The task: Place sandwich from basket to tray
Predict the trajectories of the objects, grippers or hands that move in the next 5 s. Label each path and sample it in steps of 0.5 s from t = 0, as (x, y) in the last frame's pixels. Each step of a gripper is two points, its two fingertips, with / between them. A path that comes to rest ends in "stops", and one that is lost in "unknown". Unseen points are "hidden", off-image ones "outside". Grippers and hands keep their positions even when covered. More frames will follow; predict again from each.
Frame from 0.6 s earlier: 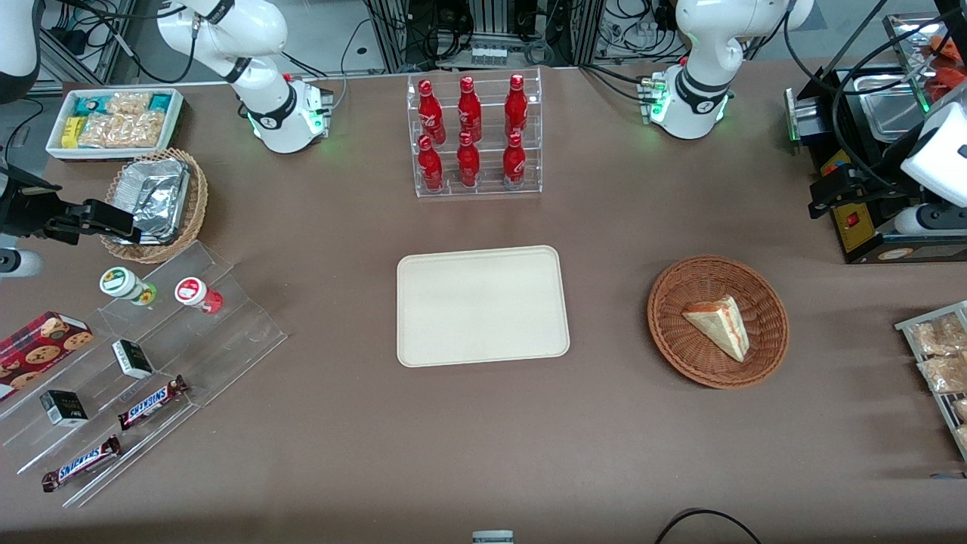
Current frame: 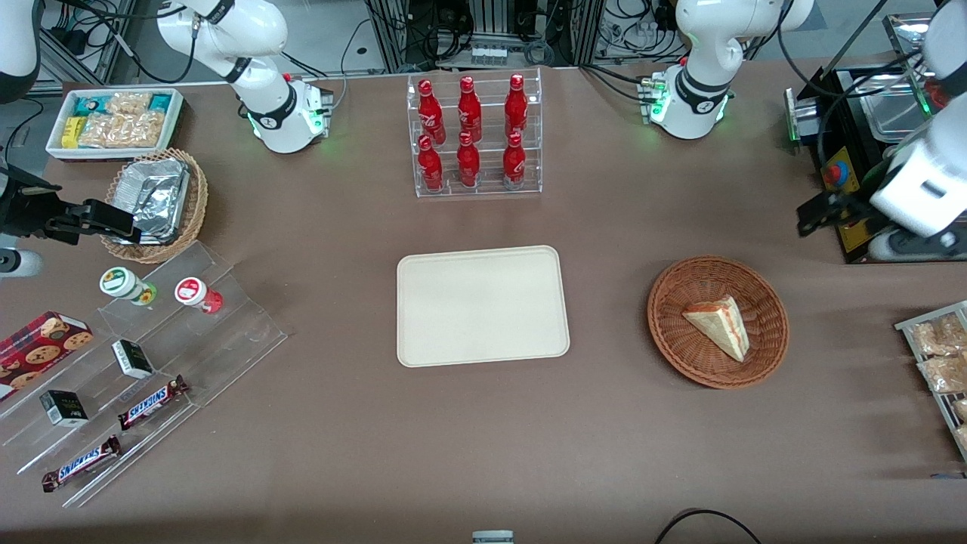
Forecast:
triangular sandwich: (721, 325) (721, 325) (721, 325) (721, 325) (721, 325) (721, 326) (691, 322) (624, 310) (557, 297) (510, 297) (486, 299)
gripper: (800, 234)/(861, 231) (752, 292)/(795, 274) (722, 317)/(753, 292) (711, 324)/(740, 299) (710, 324)/(738, 299) (705, 327)/(730, 305) (725, 316)/(736, 307) (672, 287)/(681, 284) (553, 265)/(562, 264) (491, 278)/(500, 278) (478, 280)/(486, 281)

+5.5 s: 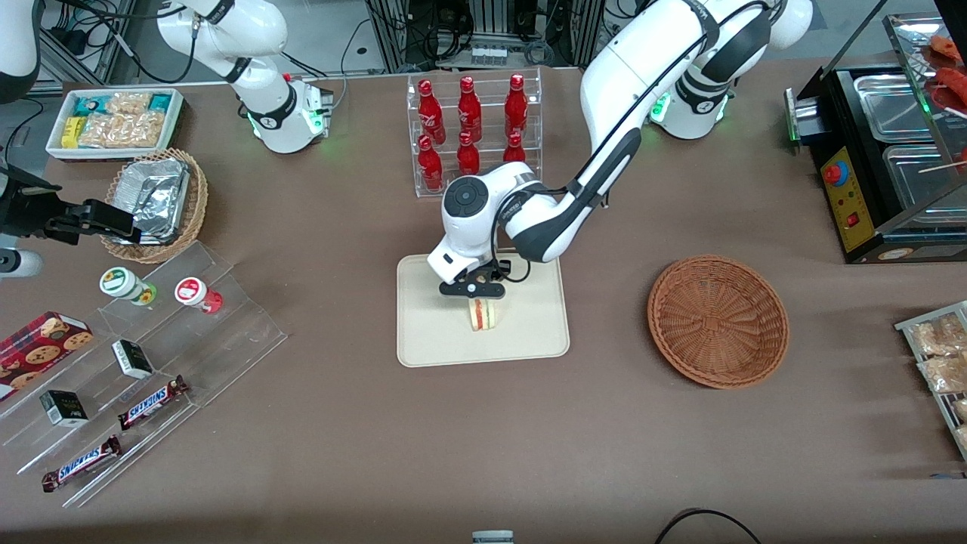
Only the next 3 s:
gripper: (471, 283)/(488, 283) (460, 280)/(502, 279) (499, 276)/(546, 266) (585, 258)/(638, 242) (668, 227)/(727, 218) (754, 206)/(814, 206) (799, 205)/(860, 203)

